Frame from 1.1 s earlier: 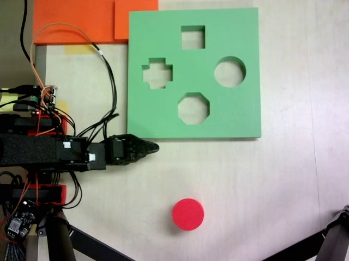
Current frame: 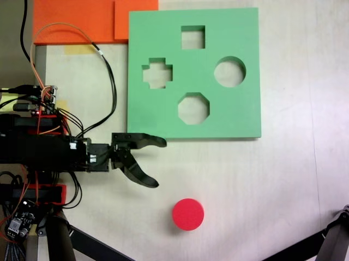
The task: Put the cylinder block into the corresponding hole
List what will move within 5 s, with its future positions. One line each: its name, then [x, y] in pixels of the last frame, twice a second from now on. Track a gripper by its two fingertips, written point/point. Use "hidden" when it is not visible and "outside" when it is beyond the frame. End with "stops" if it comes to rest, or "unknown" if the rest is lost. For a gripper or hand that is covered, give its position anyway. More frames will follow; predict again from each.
red cylinder block: [188, 214] [188, 214] [189, 215] [189, 216] [192, 204] [199, 160] [211, 95] [218, 69] [224, 69] [229, 69] [231, 69]
gripper: [165, 181]/[165, 149] [168, 206]/[174, 173] [174, 235]/[187, 203] [191, 242]/[204, 211] [196, 240]/[207, 212] [213, 171]/[211, 140] [228, 91]/[214, 65] [252, 81]/[238, 58] [253, 76]/[238, 54] [242, 90]/[225, 64] [198, 107]/[187, 94]

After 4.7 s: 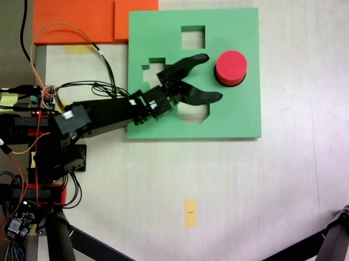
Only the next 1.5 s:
gripper: [228, 91]/[210, 64] [185, 130]/[177, 125] [161, 156]/[150, 156] [158, 157]/[146, 157]

